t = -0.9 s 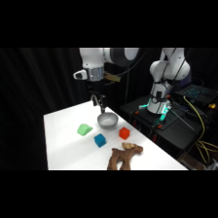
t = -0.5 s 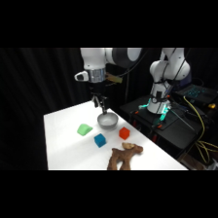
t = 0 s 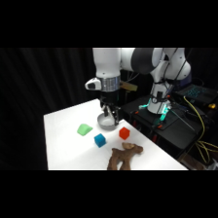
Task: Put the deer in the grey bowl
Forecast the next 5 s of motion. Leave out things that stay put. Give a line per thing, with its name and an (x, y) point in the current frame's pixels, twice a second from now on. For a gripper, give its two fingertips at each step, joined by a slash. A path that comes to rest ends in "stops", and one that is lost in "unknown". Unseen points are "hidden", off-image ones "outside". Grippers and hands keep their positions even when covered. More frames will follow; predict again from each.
brown plush deer: (123, 157) (123, 157) (123, 157) (123, 157) (122, 156) (117, 147) (102, 125) (92, 108) (97, 103) (104, 107) (109, 114)
gripper: (106, 116)/(116, 124) (117, 130)/(128, 140) (123, 139)/(134, 149) (127, 144)/(138, 155) (129, 151)/(131, 153) (125, 141)/(127, 143) (109, 118)/(110, 120) (99, 105)/(100, 107) (104, 100)/(104, 102) (111, 104)/(111, 105) (115, 110)/(115, 111)

